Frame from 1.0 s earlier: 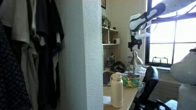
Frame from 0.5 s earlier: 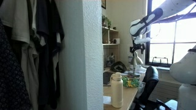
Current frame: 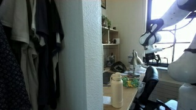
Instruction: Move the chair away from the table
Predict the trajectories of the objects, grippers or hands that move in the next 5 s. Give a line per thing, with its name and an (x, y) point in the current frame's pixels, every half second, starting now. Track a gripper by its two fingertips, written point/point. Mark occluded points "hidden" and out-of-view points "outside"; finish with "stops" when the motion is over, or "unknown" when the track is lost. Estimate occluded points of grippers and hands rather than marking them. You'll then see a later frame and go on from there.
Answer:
black office chair: (145, 91) (145, 91) (146, 91) (147, 91) (151, 91) (155, 90) (158, 90) (161, 90) stops
grey garment: (140, 90) (140, 90) (140, 90) (142, 90) (145, 90) (149, 91) (152, 92) (155, 92) stops
gripper: (156, 64)/(147, 66) (157, 75)/(148, 74) (160, 77)/(151, 77) (162, 77)/(153, 78) (166, 78)/(157, 78) (172, 77)/(163, 77) (179, 77)/(169, 77) (183, 78)/(173, 78) (185, 78)/(174, 78) (183, 76)/(173, 77) (182, 64)/(174, 67)

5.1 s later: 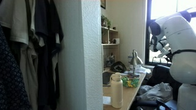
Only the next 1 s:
gripper: (182, 61)/(174, 64) (172, 48)/(163, 50) (160, 45)/(151, 46)

